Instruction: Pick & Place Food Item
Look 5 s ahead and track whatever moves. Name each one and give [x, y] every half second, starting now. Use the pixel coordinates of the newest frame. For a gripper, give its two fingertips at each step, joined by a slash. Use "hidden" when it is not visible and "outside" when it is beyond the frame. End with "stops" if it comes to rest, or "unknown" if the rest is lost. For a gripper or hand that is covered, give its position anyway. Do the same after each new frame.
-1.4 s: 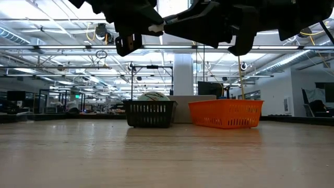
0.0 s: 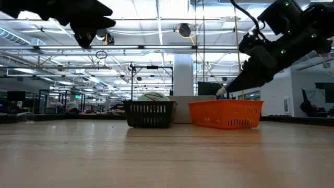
robot's left gripper: [115, 23]/[112, 13] [109, 26]/[107, 16] [97, 6]/outside [81, 28]/[76, 20] [79, 40]/[76, 34] [79, 45]/[75, 40] stops
robot's right gripper: [222, 84]/[222, 85] [221, 85]/[223, 89] [240, 36]/[233, 46] [274, 18]/[262, 29] [277, 23]/[267, 32] [278, 34]/[266, 41] [278, 43]/[265, 50] stops

